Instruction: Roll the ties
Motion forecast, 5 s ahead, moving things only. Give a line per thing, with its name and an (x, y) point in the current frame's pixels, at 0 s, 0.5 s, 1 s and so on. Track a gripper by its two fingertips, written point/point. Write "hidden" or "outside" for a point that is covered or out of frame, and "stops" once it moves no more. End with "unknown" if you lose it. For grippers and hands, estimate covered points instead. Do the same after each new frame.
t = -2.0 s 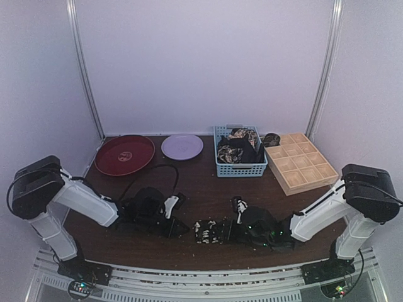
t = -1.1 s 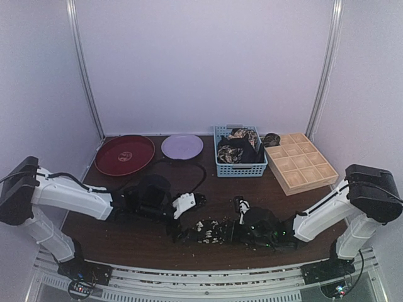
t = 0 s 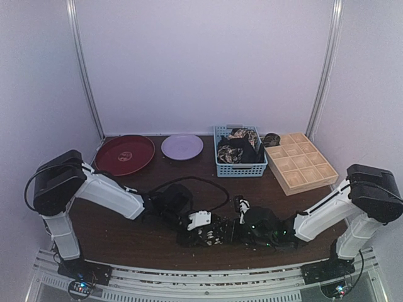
black floral tie: (212, 232) (212, 232) (213, 233) (212, 235) (210, 236) (206, 237) (205, 237) (206, 237) (210, 235) (215, 234) (217, 233)
robot's left gripper: (208, 230)/(207, 246) (209, 223)/(211, 243) (213, 227)/(215, 243) (214, 231)/(213, 248) (207, 218)/(210, 243) (184, 220)/(192, 240) (181, 240)/(181, 241) (192, 241)/(193, 241) (197, 237)/(197, 237) (201, 231)/(202, 232) (204, 229)/(205, 230)
robot's right gripper: (216, 227)/(223, 228) (217, 226)/(223, 227) (217, 227)/(223, 228) (218, 229)/(225, 229) (217, 230)/(223, 231) (213, 231)/(219, 232) (210, 232)/(217, 233) (210, 233)/(217, 233) (214, 232)/(219, 232) (220, 232)/(226, 231) (226, 227)/(231, 227)

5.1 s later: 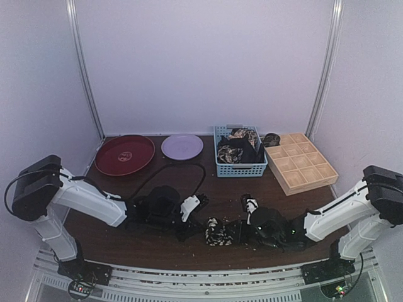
black floral tie: (218, 233) (219, 233) (224, 233) (229, 232) (229, 232) (228, 232) (229, 232) (232, 232) (236, 231) (239, 230) (241, 230)
robot's left gripper: (204, 229)/(205, 230) (210, 229)/(210, 229) (216, 228)/(217, 229) (223, 226)/(224, 227) (220, 222)/(223, 225) (189, 219)/(192, 221) (206, 232)/(207, 233) (219, 230)/(219, 230) (225, 226)/(226, 226) (233, 223)/(233, 224) (237, 222)/(239, 223)
robot's right gripper: (226, 227)/(231, 227) (225, 231)/(230, 231) (234, 230)/(239, 230) (233, 223)/(243, 224) (231, 227)/(238, 228) (231, 229)/(238, 229) (234, 228)/(240, 229) (237, 229)/(243, 229) (241, 228)/(247, 229) (245, 229)/(251, 229) (248, 229)/(254, 229)

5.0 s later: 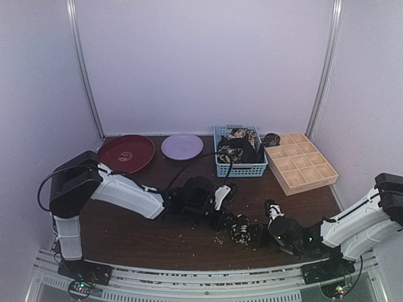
black floral tie: (241, 230) (243, 230) (244, 231) (241, 231) (236, 230) (233, 230) (232, 230) (232, 230) (230, 230) stops
robot's left gripper: (237, 222)/(238, 223) (238, 224)/(240, 225) (237, 224)/(239, 226) (234, 224)/(237, 226) (208, 223)/(219, 226) (213, 227)/(226, 226) (223, 229)/(232, 224) (224, 230)/(232, 226) (224, 231)/(233, 226) (225, 232)/(231, 228) (228, 232)/(233, 231)
robot's right gripper: (247, 229)/(253, 230) (254, 228)/(261, 228) (248, 222)/(258, 224) (242, 228)/(251, 230) (240, 228)/(247, 230) (238, 228)/(244, 230) (237, 227)/(242, 230) (242, 224)/(249, 226) (240, 230)/(244, 231) (236, 229)/(239, 231) (239, 219)/(246, 221)

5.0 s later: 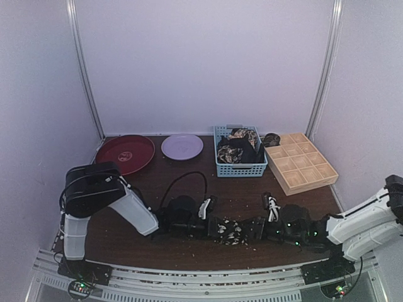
black floral tie: (231, 232) (214, 241) (205, 245) (203, 248) (202, 248) (200, 247) (200, 243) (200, 239) (204, 233) (224, 208) (257, 183)
robot's left gripper: (228, 232)/(233, 231) (217, 230)/(220, 235) (200, 240)/(202, 249) (200, 243)/(202, 254) (199, 243)/(202, 256) (198, 241)/(202, 257) (185, 240)/(191, 258) (174, 223)/(182, 235) (169, 220)/(179, 233) (160, 203)/(179, 218) (157, 193)/(178, 206)
robot's right gripper: (239, 223)/(246, 224) (244, 211)/(254, 202) (218, 237)/(225, 215) (206, 249)/(207, 224) (206, 261)/(205, 236) (203, 258)/(203, 238) (201, 250)/(202, 240) (201, 244)/(204, 232) (203, 240)/(206, 231) (217, 225)/(223, 218) (258, 177)/(266, 175)

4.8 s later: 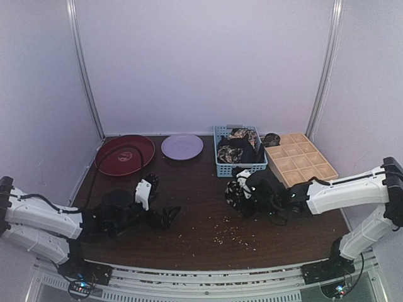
black floral tie: (236, 194) (285, 168) (289, 159) (285, 157) (286, 159) (286, 161) (287, 163) (288, 165) (289, 169) (291, 175) (294, 185)
wooden compartment box: (300, 163) (300, 163) (300, 163) (300, 163) (300, 163) (301, 163) (301, 164) (301, 165) (303, 168) (305, 173) (307, 184)
dark brown rolled tie: (271, 140) (271, 140) (271, 140) (271, 140) (271, 140) (271, 141) (271, 141) (271, 142) (272, 146) (274, 150) (276, 158)
robot's left gripper: (158, 195)/(179, 207) (156, 196)/(177, 208) (157, 199)/(178, 212) (160, 203)/(181, 216) (165, 201)/(186, 214) (169, 203)/(190, 216) (170, 203)/(191, 216) (171, 205)/(191, 217) (171, 205)/(191, 218) (173, 203)/(190, 213) (172, 198)/(189, 207)
robot's right gripper: (236, 199)/(243, 194) (284, 167)/(292, 167) (287, 154)/(294, 154) (282, 155)/(289, 154) (284, 161)/(289, 157) (284, 166)/(287, 161) (284, 169)/(287, 164) (287, 174)/(290, 169) (288, 176)/(291, 171) (289, 184)/(292, 178) (290, 194)/(295, 186)

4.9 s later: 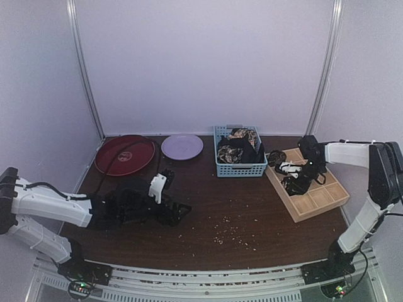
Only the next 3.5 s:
robot's right gripper: (290, 194)/(294, 186) (291, 193)/(297, 183) (289, 187)/(295, 175) (289, 164)/(291, 162) (288, 174)/(289, 173) (287, 181)/(287, 180) (287, 181)/(287, 181) (282, 161)/(287, 158)

